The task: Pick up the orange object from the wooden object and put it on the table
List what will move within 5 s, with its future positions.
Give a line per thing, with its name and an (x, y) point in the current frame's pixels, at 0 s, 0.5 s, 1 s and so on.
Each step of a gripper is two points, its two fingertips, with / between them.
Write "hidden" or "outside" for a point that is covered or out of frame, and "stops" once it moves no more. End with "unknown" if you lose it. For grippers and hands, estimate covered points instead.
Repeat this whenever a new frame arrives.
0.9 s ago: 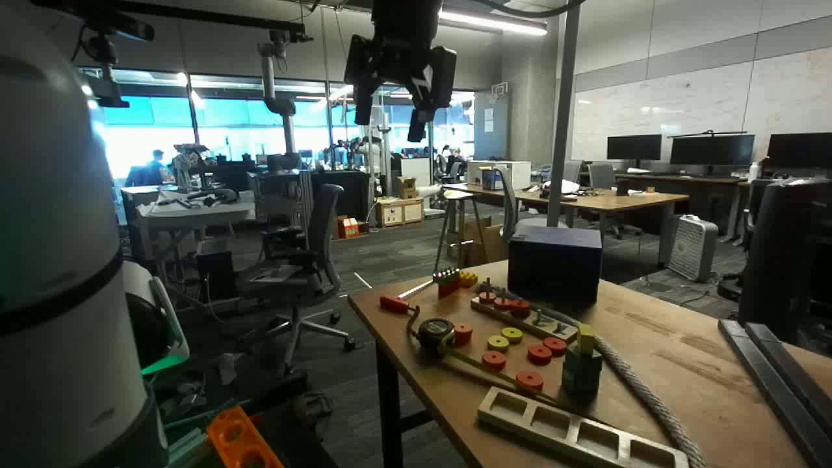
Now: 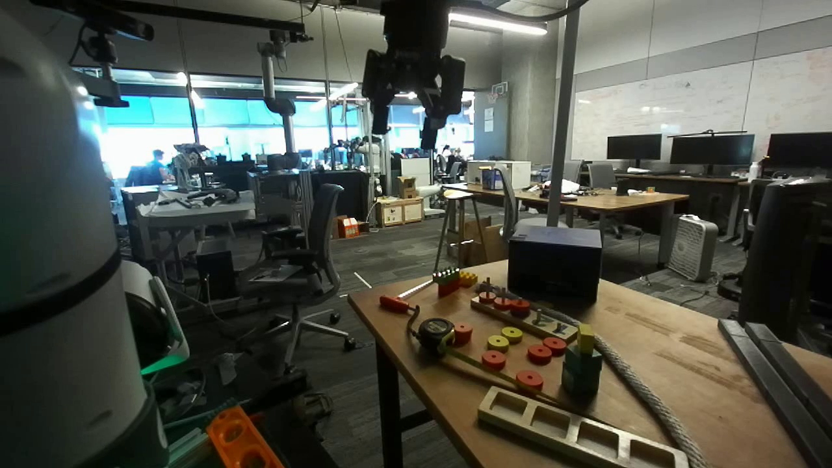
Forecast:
gripper: (427, 147)/(381, 135) (460, 178)/(431, 169) (510, 228)/(494, 215) (539, 272)/(539, 254) (533, 276)/(550, 260) (533, 285)/(560, 270) (529, 306)/(561, 294) (514, 309)/(546, 298) (507, 306)/(538, 296) (513, 309)/(534, 302) (518, 310)/(531, 304)

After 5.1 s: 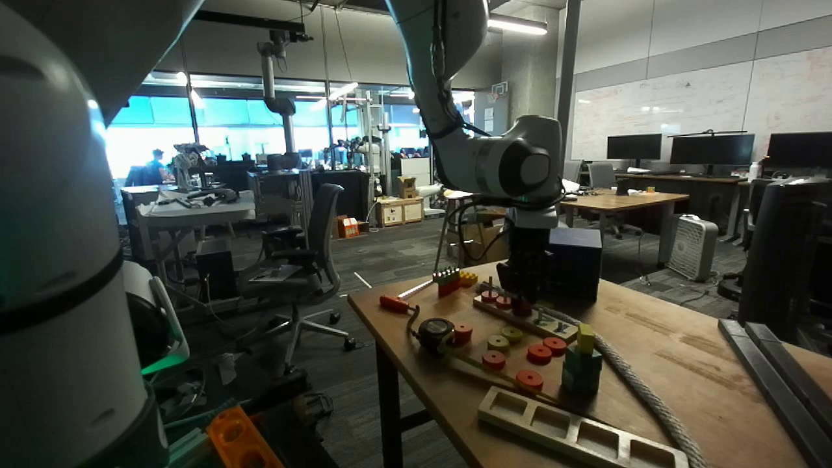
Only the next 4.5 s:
orange ring disc: (521, 304) (511, 288) (501, 295) (484, 321) stops
orange ring disc: (462, 331) (462, 331) (462, 331) (462, 331) (460, 331) (458, 331) (464, 344) stops
gripper: (518, 309)/(531, 304) (510, 290)/(522, 285) (503, 302)/(515, 297) (480, 328)/(493, 323) (476, 328)/(490, 323) (469, 317)/(492, 305) (440, 239)/(450, 236) (378, 164)/(377, 176) (356, 114)/(338, 132) (410, 106)/(360, 113)

